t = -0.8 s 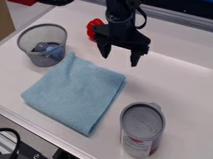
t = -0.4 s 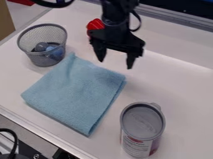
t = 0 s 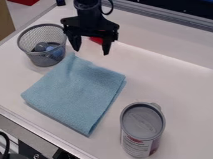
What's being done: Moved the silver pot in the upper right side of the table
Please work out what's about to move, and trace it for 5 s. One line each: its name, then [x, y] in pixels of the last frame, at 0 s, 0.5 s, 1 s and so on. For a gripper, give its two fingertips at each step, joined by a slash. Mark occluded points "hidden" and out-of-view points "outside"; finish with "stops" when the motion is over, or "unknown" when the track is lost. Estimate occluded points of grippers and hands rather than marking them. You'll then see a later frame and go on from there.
silver wire mesh pot: [43, 45] [43, 45] [43, 45] [43, 45] [44, 45] [46, 44] [48, 41] [58, 36] [94, 43] [130, 52] [152, 58]
blue and gray toy utensil: [49, 50] [49, 50] [49, 50] [49, 50] [50, 51] [51, 50] [52, 47] [64, 42] [101, 50] [134, 59] [154, 65]
black robot gripper: [77, 51]/[105, 55] [64, 37]/[92, 41] [50, 23]/[78, 26] [52, 35]/[78, 37] [60, 46]/[82, 48] [65, 48]/[80, 50] [68, 44]/[73, 45] [80, 41]/[85, 43] [115, 51]/[120, 53] [149, 65]/[155, 67] [169, 73]/[175, 76]

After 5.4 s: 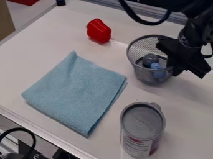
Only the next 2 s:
black robot gripper: [169, 74]/[175, 76] [165, 68]/[177, 75] [165, 59]/[189, 70] [161, 53]/[194, 62] [135, 52]/[168, 57]

